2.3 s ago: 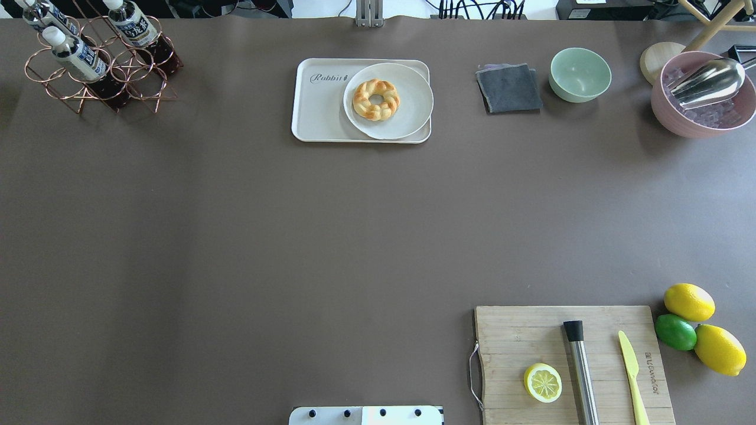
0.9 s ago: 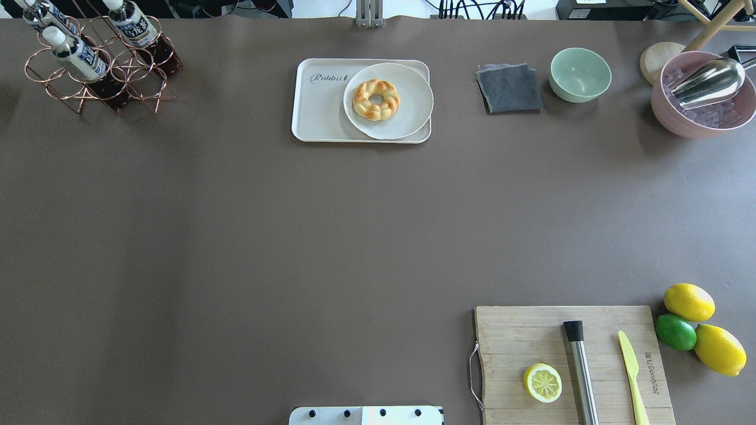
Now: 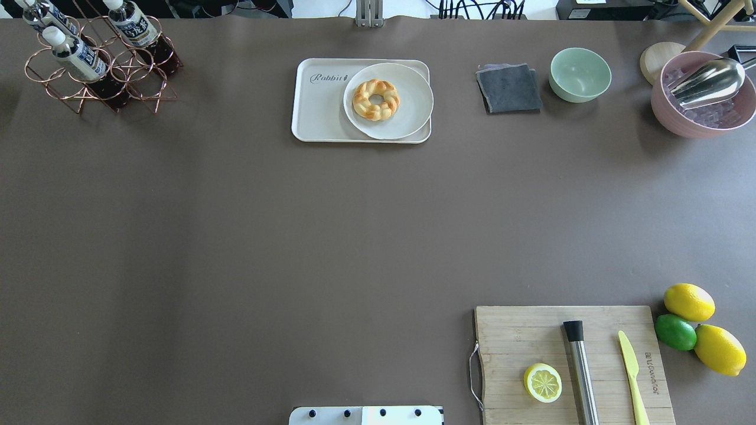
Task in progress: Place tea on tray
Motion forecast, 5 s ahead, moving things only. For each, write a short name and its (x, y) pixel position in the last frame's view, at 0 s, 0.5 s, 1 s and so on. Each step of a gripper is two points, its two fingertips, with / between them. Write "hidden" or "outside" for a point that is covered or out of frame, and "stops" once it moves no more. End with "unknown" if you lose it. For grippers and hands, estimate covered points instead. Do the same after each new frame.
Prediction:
robot's left gripper: outside outside outside outside outside/(42, 49) (15, 27)/(61, 31) (42, 32)/(83, 35) (42, 39)/(81, 43) (42, 37)/(75, 41) (40, 35)/(70, 38) (47, 32)/(63, 34)

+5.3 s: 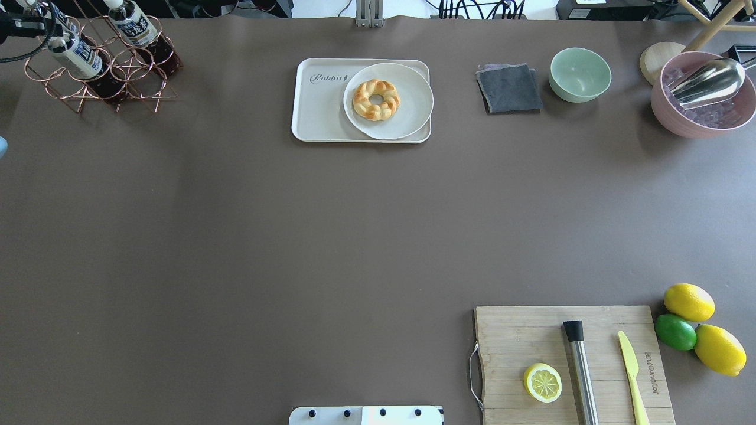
tea bottle with white cap: (87, 67) (59, 43) (44, 40) (59, 72) (176, 102) (294, 149) (336, 188) (339, 203) (341, 216) stops
robot's left gripper: (42, 27)/(59, 29) outside outside outside (134, 52)/(154, 54) (275, 118)/(296, 121) (317, 163)/(336, 165) (327, 185)/(346, 188) (323, 194)/(342, 197) (296, 179)/(349, 187) (234, 141)/(289, 151)
robot's right gripper: outside outside outside outside outside outside outside outside outside (682, 145)/(722, 133) (504, 145)/(552, 140)

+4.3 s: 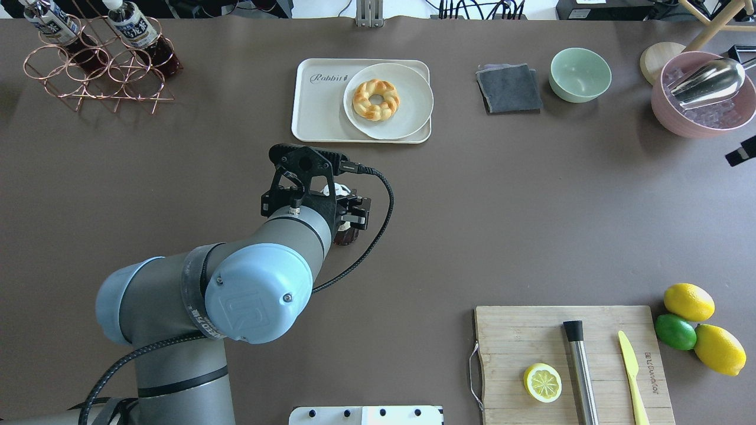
tea bottle with white cap: (340, 216) (340, 216) (340, 216) (340, 216) (340, 216) (340, 216) (333, 197) (312, 137) hidden hidden hidden
robot's left gripper: (312, 189)/(345, 194) (266, 154)/(320, 163) (163, 113)/(218, 127) (84, 90)/(136, 107) (72, 93)/(122, 110) (67, 98)/(117, 114) (67, 99)/(116, 115) (59, 102)/(109, 119) outside/(34, 121) outside/(11, 119) outside/(12, 118)
robot's right gripper: (734, 160)/outside (563, 137)/(608, 131) (403, 172)/(457, 172) (326, 191)/(384, 195) (306, 191)/(359, 194) (309, 195)/(353, 198) (319, 184)/(339, 186) (292, 102)/(312, 104) (292, 38)/(311, 40) (301, 35)/(318, 38) (298, 40)/(315, 43)

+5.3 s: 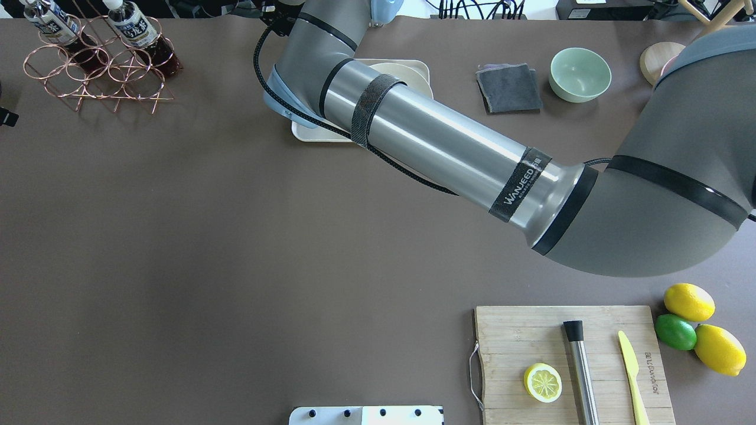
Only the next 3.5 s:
robot's left gripper: outside/(12, 119) outside/(11, 119) outside/(9, 118) outside outside outside outside outside
robot's right gripper: (297, 43)/(315, 46) (293, 44)/(314, 47) (278, 27)/(324, 35) (359, 37)/(412, 40) (539, 81)/(586, 71) (713, 119)/(755, 98) outside outside

